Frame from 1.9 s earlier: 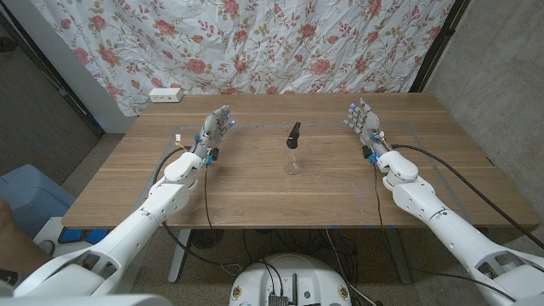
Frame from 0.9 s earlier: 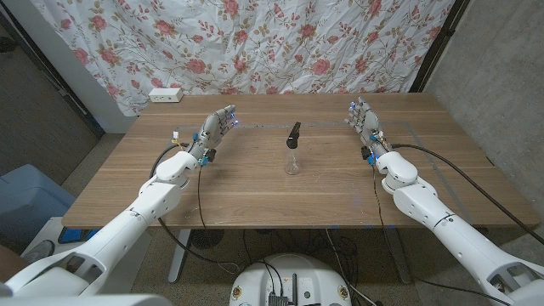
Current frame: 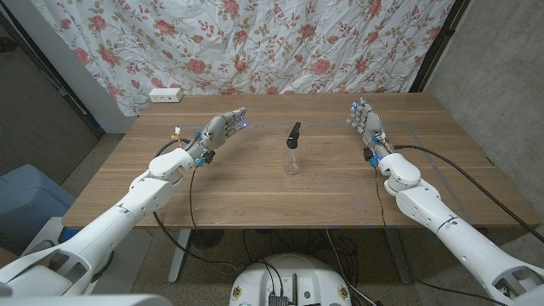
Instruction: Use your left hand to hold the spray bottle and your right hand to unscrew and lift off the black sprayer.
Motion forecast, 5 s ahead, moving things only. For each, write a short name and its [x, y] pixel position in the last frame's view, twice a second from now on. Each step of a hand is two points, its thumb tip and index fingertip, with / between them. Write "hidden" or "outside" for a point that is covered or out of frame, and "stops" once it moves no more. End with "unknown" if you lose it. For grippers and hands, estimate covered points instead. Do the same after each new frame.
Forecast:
left robot hand: [241, 117]/[245, 108] [250, 118]/[255, 109] [259, 119]/[264, 110] [261, 127]/[268, 116] [262, 134]/[271, 122] [265, 143]/[274, 128] [269, 151]/[277, 134] [274, 156]/[282, 137] [279, 159]/[286, 140] [284, 161]/[288, 143] [286, 161]/[290, 144]
right robot hand: [354, 105]/[362, 98] [356, 106]/[364, 99] [357, 108]/[366, 101] [357, 109]/[364, 102] [356, 109]/[363, 103] [357, 110]/[363, 104] [357, 110]/[364, 105] [358, 110]/[367, 105] [360, 110]/[368, 105] [361, 110]/[370, 105] [364, 111]/[372, 106]

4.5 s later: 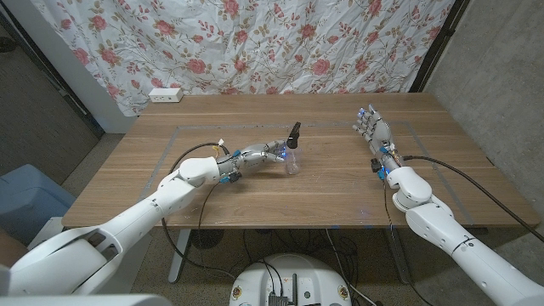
clear plastic bottle: [292, 161] [292, 161] [292, 161] [293, 161] [294, 161] [294, 160] [293, 155] [291, 149] [292, 144] [293, 139] [297, 137]
black sprayer head: [293, 136] [293, 136] [293, 136] [294, 136] [294, 136] [295, 136] [293, 130] [290, 123] [291, 118] [294, 113] [298, 110]
left robot hand: [284, 161]/[288, 143] [286, 161]/[290, 144] [289, 162]/[292, 146] [290, 162]/[293, 146] [292, 162]/[293, 145] [293, 162]/[293, 144] [293, 157]/[292, 138] [290, 150]/[289, 131] [291, 145]/[290, 127] [294, 141]/[292, 122] [298, 138]/[296, 120]
right robot hand: [361, 110]/[370, 105] [364, 111]/[372, 106] [366, 112]/[375, 107] [367, 113]/[377, 108] [368, 113]/[378, 108] [369, 114]/[379, 109] [369, 111]/[378, 106] [365, 107]/[373, 102] [359, 103]/[362, 97] [352, 99]/[351, 92] [350, 95]/[346, 90]

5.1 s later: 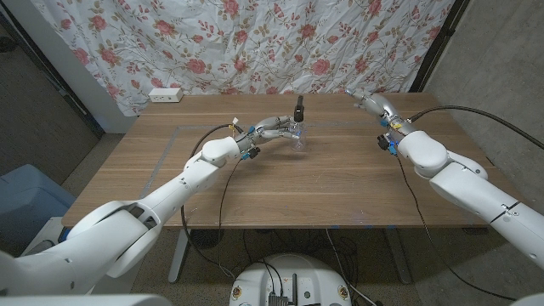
right robot hand: [349, 94]/[345, 89] [342, 95]/[343, 88] [335, 96]/[341, 88] [327, 94]/[334, 86] [320, 91]/[326, 84] [310, 94]/[317, 86] [304, 99]/[312, 89] [301, 104]/[310, 93] [299, 108]/[308, 97] [298, 112]/[307, 100] [299, 113]/[306, 102]

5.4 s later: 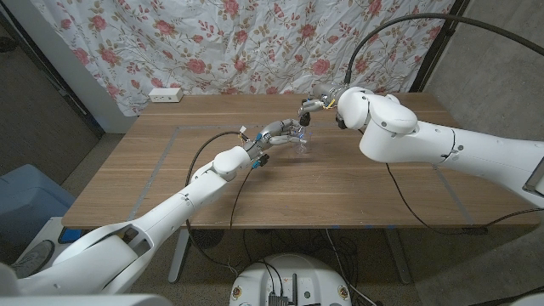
right robot hand: [299, 114]/[306, 102] [300, 115]/[306, 102] [300, 115]/[306, 103] [302, 116]/[307, 103] [304, 116]/[308, 102] [306, 116]/[307, 103] [307, 115]/[305, 104] [308, 114]/[303, 105] [309, 115]/[303, 106] stops

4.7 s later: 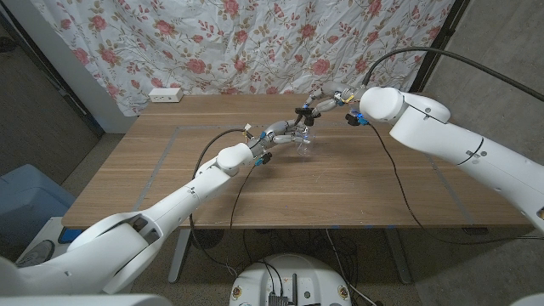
right robot hand: [312, 116]/[303, 109] [314, 114]/[303, 111] [314, 113]/[303, 110] [314, 112]/[303, 109] [314, 110]/[304, 105] [313, 106]/[307, 99] [311, 103]/[309, 97] [307, 103]/[312, 96] [306, 106]/[314, 98] [307, 109]/[317, 102] [307, 112]/[318, 106]

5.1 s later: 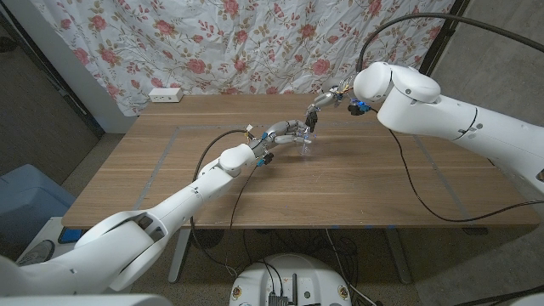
right robot hand: [307, 113]/[319, 107] [309, 116]/[319, 107] [313, 117]/[318, 106] [314, 117]/[315, 106] [314, 117]/[311, 108] [315, 117]/[308, 110] [315, 116]/[307, 111] [317, 114]/[308, 112] [318, 112]/[309, 111] [319, 110]/[311, 109] [320, 108]/[312, 107]

